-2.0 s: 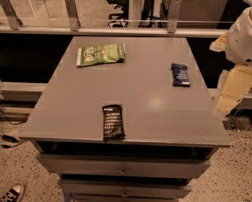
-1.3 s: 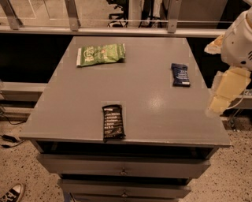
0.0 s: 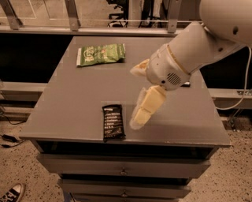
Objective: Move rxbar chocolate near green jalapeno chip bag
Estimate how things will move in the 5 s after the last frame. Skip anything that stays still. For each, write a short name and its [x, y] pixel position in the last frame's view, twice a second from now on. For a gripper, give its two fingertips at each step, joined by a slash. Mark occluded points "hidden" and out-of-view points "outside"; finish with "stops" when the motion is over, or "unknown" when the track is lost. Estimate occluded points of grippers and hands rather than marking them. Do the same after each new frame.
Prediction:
black chocolate rxbar: [113, 122] [113, 122] [113, 122] [113, 122] [113, 122] [113, 123] [113, 124] [113, 125] [113, 124] [113, 120] [116, 109]
robot gripper with tan fingers: [134, 127]/[131, 71] [124, 133]/[120, 76] [113, 136]/[110, 79] [104, 137]/[104, 82] [103, 140]/[106, 85] [103, 134]/[105, 98] [102, 129]/[104, 110] [103, 122]/[103, 115] [103, 118]/[103, 115] [103, 113]/[103, 109] [105, 103]/[105, 99]

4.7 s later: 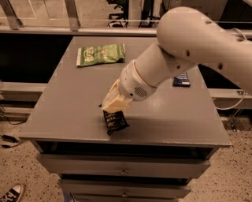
black chocolate rxbar: [114, 116] [117, 106] [122, 94] [127, 80] [129, 72] [129, 68] [129, 63] stops
robot gripper with tan fingers: [103, 109]/[103, 106] [106, 100]/[106, 96] [112, 87]/[111, 83] [118, 73]/[119, 70] [122, 65]/[122, 62] [123, 60]/[124, 57] [125, 54]/[126, 52] [126, 54]/[127, 52] [127, 54]/[128, 52] [125, 57]/[129, 50] [124, 59]/[131, 48]

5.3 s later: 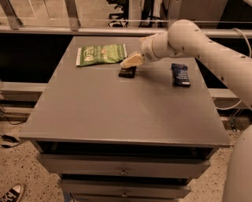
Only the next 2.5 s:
robot gripper with tan fingers: [121, 65]/[140, 40] [122, 68]/[144, 35] [124, 69]/[147, 33] [129, 71]/[151, 34] [142, 75]/[161, 34] [152, 78]/[170, 33]

